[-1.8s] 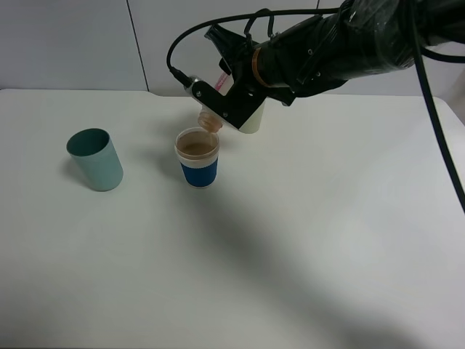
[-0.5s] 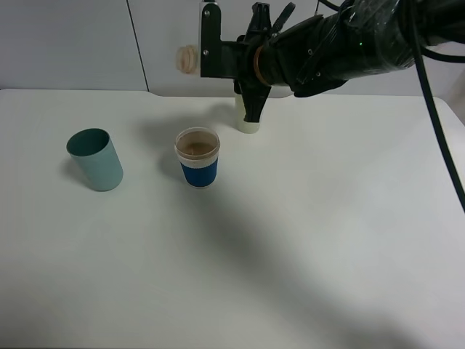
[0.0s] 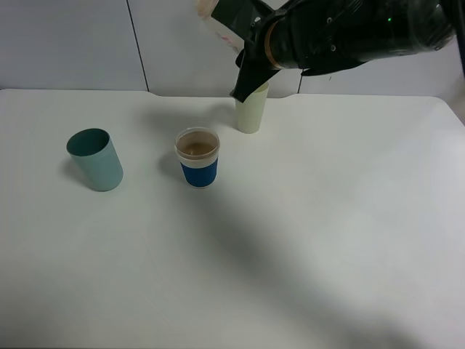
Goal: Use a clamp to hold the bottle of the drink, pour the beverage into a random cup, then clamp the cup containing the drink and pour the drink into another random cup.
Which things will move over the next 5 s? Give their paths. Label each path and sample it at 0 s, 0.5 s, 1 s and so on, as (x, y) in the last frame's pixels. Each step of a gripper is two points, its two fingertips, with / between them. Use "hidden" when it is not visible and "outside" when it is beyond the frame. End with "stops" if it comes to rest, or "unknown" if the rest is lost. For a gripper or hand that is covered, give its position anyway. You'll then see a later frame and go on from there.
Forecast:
clear plastic drink bottle: (243, 34) (281, 22) (318, 39) (352, 74) (360, 96) (364, 102) (367, 107) (363, 120) (354, 134) (346, 125) (344, 127)
right gripper: (236, 100)/(238, 64) (247, 68)/(262, 35) (286, 77)/(304, 48) (321, 113)/(341, 87) (333, 132)/(349, 109) (334, 142)/(347, 117) (336, 151)/(345, 124) (333, 164)/(340, 136) (326, 175)/(333, 149) (318, 165)/(326, 138) (316, 164)/(323, 138)

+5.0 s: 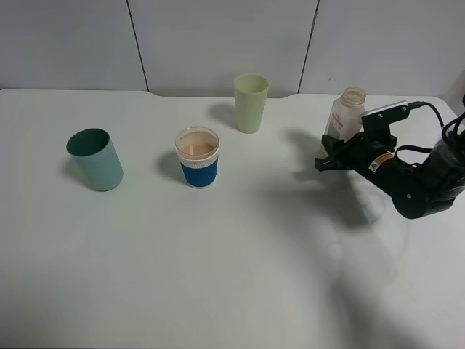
right gripper: (316, 164)/(323, 138) (313, 167)/(312, 144) (321, 151)/(316, 126) (339, 148)/(335, 117) (361, 139)/(358, 103) (396, 112)/(393, 70) (441, 79)/(435, 56) outside outside outside outside

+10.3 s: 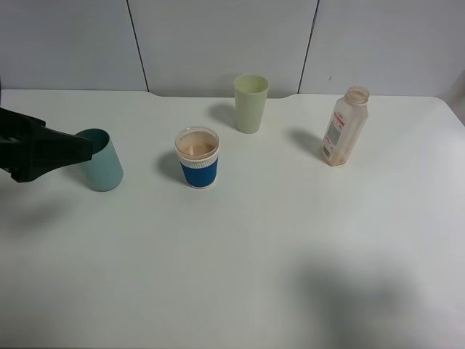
left gripper: (92, 154)/(89, 142) (123, 156)/(98, 138) (147, 159)/(121, 142) (158, 170)/(130, 158) (172, 176)/(138, 160) (186, 182)/(146, 161) (188, 186)/(146, 166) (188, 198)/(145, 177) (194, 194)/(152, 173) (205, 188)/(164, 166) (214, 185)/(173, 162)

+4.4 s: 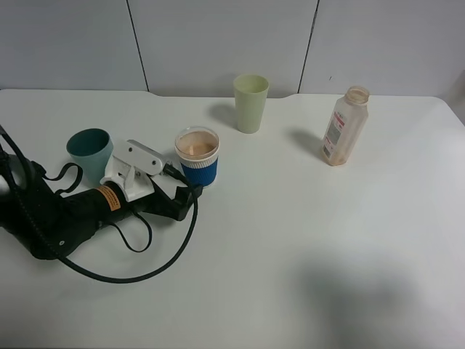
clear cup with blue sleeve: (198, 157) (198, 157) (198, 157) (199, 157) (201, 156) (203, 156) (204, 143) (204, 131) (209, 112) (207, 99) (199, 81)
left gripper: (202, 189)/(161, 167) (212, 186)/(170, 163) (221, 183)/(179, 160) (225, 180)/(185, 158) (226, 177)/(187, 158) (226, 174)/(190, 157) (228, 162)/(191, 146) (227, 151)/(191, 135) (229, 134)/(195, 119) (224, 122)/(193, 107) (215, 107)/(188, 89)

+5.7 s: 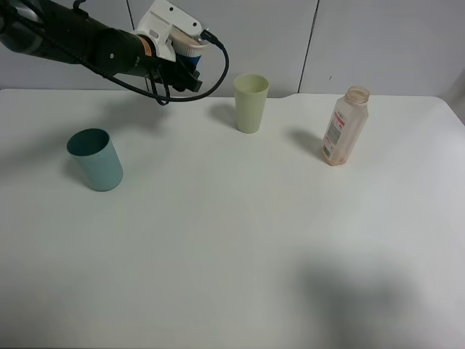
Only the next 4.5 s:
clear cup with blue sleeve: (187, 51) (195, 53) (204, 55) (212, 53) (219, 48) (225, 51) (225, 52) (226, 53) (226, 55) (227, 70)
left gripper: (201, 83)/(179, 60) (208, 84)/(187, 62) (216, 86)/(194, 64) (223, 84)/(202, 62) (229, 81)/(209, 58) (233, 85)/(214, 61) (232, 87)/(214, 62) (231, 88)/(214, 62) (229, 91)/(214, 64) (229, 104)/(215, 78)

